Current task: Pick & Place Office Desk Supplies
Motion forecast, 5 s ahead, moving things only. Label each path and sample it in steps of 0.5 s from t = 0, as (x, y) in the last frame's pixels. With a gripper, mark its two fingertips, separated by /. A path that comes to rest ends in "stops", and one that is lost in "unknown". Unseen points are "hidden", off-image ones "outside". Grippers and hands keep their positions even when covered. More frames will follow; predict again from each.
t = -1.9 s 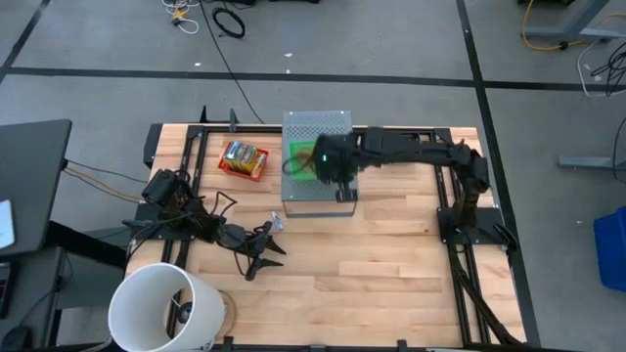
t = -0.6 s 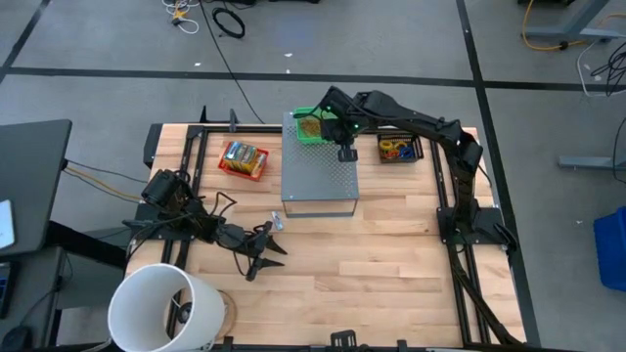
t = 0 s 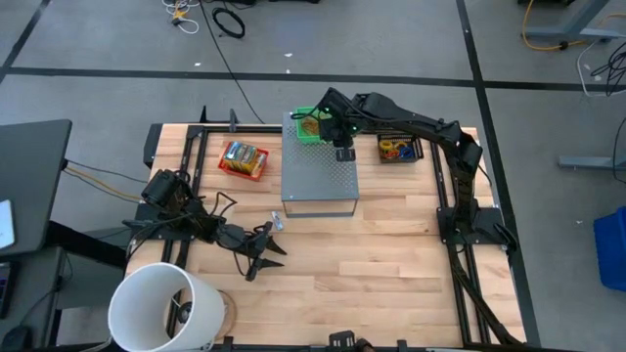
robot's right gripper: (334, 141)/(334, 134) (336, 147)/(335, 135) (350, 196)/(350, 186) (347, 275)/(344, 266) (350, 266)/(349, 258) (357, 216)/(362, 208) (375, 176)/(383, 170) (384, 162)/(390, 154) (392, 162)/(396, 153) (394, 167)/(396, 158) (395, 160)/(396, 152)

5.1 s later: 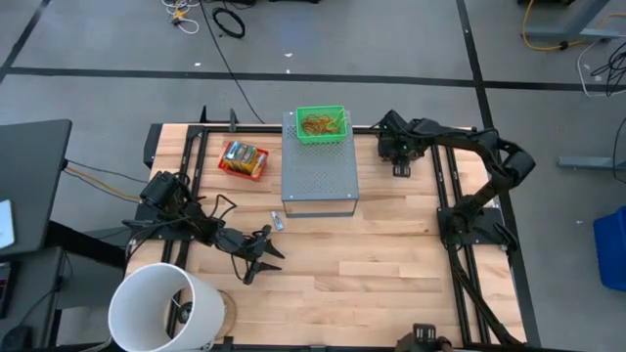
black basket of scissors: (400, 148) (402, 150) (403, 152) (394, 150) (360, 165) (337, 167) (326, 165) (320, 164) stops
robot's right gripper: (396, 160)/(396, 152) (400, 163)/(400, 162) (404, 171)/(404, 171) (395, 158)/(395, 158) (365, 184)/(365, 183) (338, 184)/(338, 184) (330, 177)/(330, 176) (322, 179)/(322, 177) (324, 183)/(322, 176) (324, 184)/(320, 172) (309, 197)/(309, 197)

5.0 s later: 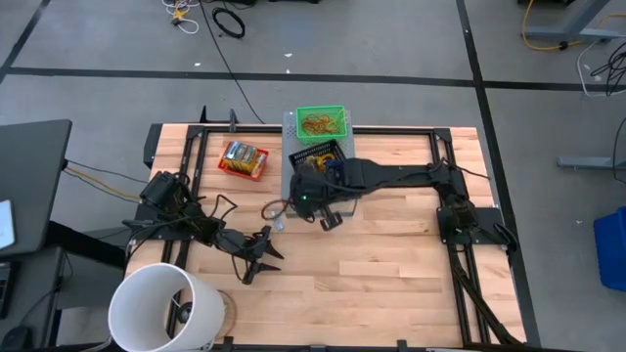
robot's left gripper: (284, 260)/(280, 270) (284, 260)/(280, 270) (284, 261)/(280, 271) (284, 260)/(280, 271) (282, 247)/(280, 259) (269, 231)/(269, 241) (270, 233)/(269, 242) (274, 221)/(275, 230) (272, 199)/(276, 207) (265, 177)/(269, 183) (258, 177)/(260, 184)
robot's right gripper: (309, 197)/(309, 197) (307, 189)/(307, 189) (303, 178)/(303, 178) (304, 185)/(304, 185) (308, 276)/(308, 276) (307, 337)/(307, 337) (293, 330)/(293, 330) (338, 285)/(338, 285) (347, 280)/(347, 279) stops

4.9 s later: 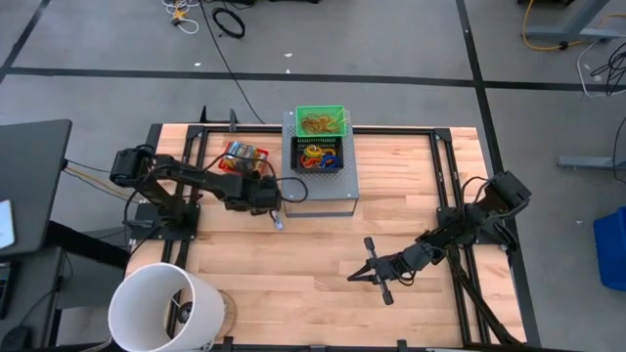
red basket of small packs: (244, 160) (244, 160) (244, 160) (244, 160) (244, 159) (244, 159) (245, 159) (244, 162) (241, 173) (244, 196) (254, 232)
robot's left gripper: (258, 175)/(260, 182) (252, 178)/(253, 186) (252, 178)/(252, 180) (255, 191)/(255, 191) (258, 178)/(258, 183) (259, 172)/(259, 187) (254, 167)/(255, 179) (256, 176)/(256, 180) (252, 189)/(252, 190) (254, 215)/(254, 215) (258, 256)/(258, 256)

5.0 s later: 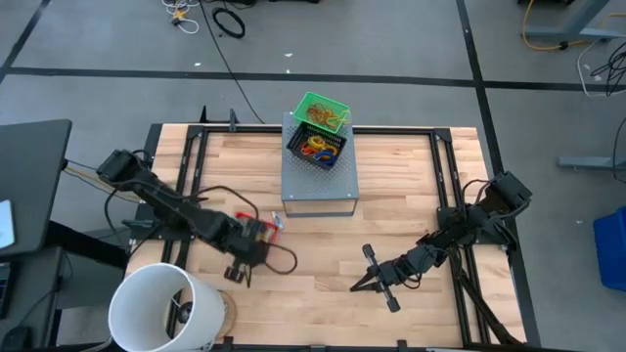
red basket of small packs: (254, 232) (267, 239) (279, 247) (289, 253) (289, 252) (285, 252) (285, 252) (290, 248) (312, 249) (329, 249) (332, 249)
robot's left gripper: (258, 256)/(258, 256) (283, 272)/(283, 273) (292, 277)/(289, 282) (300, 279)/(292, 292) (306, 261)/(299, 275) (306, 233)/(300, 247) (303, 208)/(299, 224) (300, 200)/(297, 215) (299, 199)/(296, 215) (296, 200)/(293, 216) (298, 210)/(295, 227)
robot's right gripper: (350, 291)/(350, 290) (349, 289)/(349, 288) (349, 289)/(349, 288) (337, 292)/(334, 279) (327, 277)/(324, 264) (312, 271)/(306, 260) (310, 266)/(305, 258) (310, 262)/(310, 261) (334, 264)/(333, 263) (354, 265)/(350, 262) (345, 281)/(340, 272)

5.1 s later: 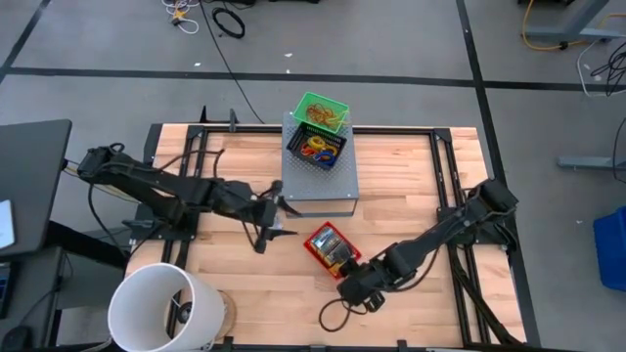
robot's left gripper: (302, 216)/(298, 232) (290, 222)/(286, 237) (274, 223)/(272, 235) stops
robot's right gripper: (344, 284)/(339, 276) (345, 300)/(340, 291) (326, 230)/(329, 221) (352, 129)/(359, 120) (352, 122)/(360, 111) (350, 124)/(355, 112) (349, 123)/(352, 117) (350, 121)/(350, 121) (354, 116)/(354, 116) (347, 104)/(347, 104) (334, 102)/(334, 102)

